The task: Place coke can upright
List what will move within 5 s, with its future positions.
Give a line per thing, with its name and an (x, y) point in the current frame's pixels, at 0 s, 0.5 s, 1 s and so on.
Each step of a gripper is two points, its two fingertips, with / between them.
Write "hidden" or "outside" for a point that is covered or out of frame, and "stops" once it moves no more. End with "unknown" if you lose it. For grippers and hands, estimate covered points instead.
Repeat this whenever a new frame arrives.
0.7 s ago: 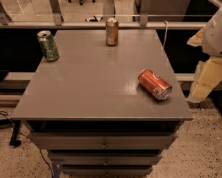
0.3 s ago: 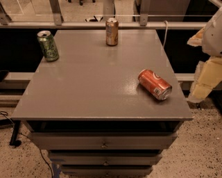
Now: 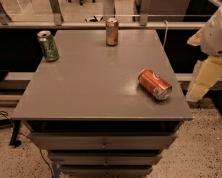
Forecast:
red coke can: (155, 84) (155, 84) (155, 84) (155, 84) (155, 84) (153, 84) (149, 78) (143, 68) (138, 57) (138, 52) (135, 54)
robot gripper: (190, 99)/(189, 42) (172, 93)/(184, 49) (151, 90)/(168, 57) (138, 91)/(158, 62) (131, 92)/(152, 67) (133, 86)/(147, 71) (130, 77)/(141, 65) (125, 65)/(135, 54) (122, 51)/(132, 41) (126, 44)/(133, 35) (127, 46)/(133, 35)

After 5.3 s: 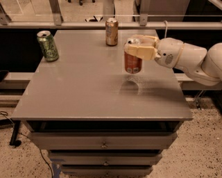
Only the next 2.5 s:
red coke can: (133, 56) (132, 62) (132, 65) (131, 67) stops
robot gripper: (126, 49)/(133, 37) (126, 56)/(132, 43) (125, 59)/(131, 47) (125, 61)/(131, 49) (129, 69)/(138, 50) (133, 77)/(145, 50)

